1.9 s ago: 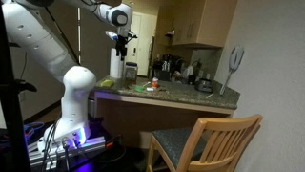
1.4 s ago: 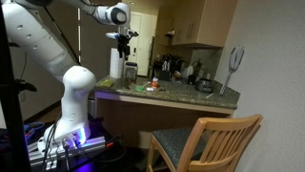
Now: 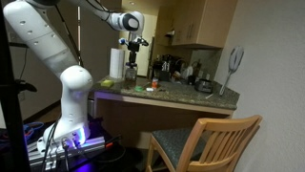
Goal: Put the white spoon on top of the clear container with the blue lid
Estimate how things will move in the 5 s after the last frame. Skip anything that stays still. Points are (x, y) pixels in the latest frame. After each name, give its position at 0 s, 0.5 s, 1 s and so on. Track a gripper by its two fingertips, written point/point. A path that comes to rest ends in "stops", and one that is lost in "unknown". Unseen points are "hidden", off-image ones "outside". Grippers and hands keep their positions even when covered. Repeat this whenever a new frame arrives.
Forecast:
gripper: (132, 68)/(130, 66) (136, 68)/(135, 64) (136, 68)/(135, 65) (141, 78)/(141, 73) (141, 80)/(140, 75) (146, 80)/(142, 76) (146, 82)/(142, 77) (148, 87)/(143, 83) (150, 86)/(144, 83) (149, 86)/(143, 83) (148, 85)/(145, 84)

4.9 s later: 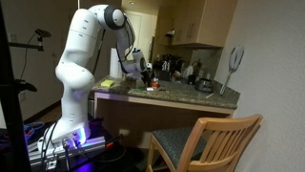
white spoon: (147, 84) (147, 84) (148, 85) (148, 74) (148, 60) (140, 51) (138, 54) (136, 57) (134, 58) (131, 61) (129, 60)
gripper: (149, 85)/(145, 84) (147, 84)/(146, 84) (147, 84)/(146, 84) (145, 82)/(144, 81) (147, 58)/(147, 58) (138, 50)/(137, 50) (136, 53)/(136, 52) (133, 57)/(133, 57) (133, 57)/(132, 57) (128, 60)/(127, 59) (126, 60)/(125, 60)

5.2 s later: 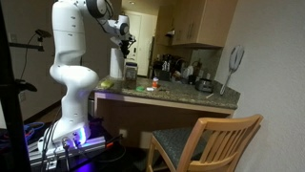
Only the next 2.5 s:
gripper: (126, 58)/(125, 58) (126, 57)/(125, 57) (124, 55)/(124, 55) (127, 56)/(127, 55) (129, 62)/(128, 62) (131, 63)/(130, 62)

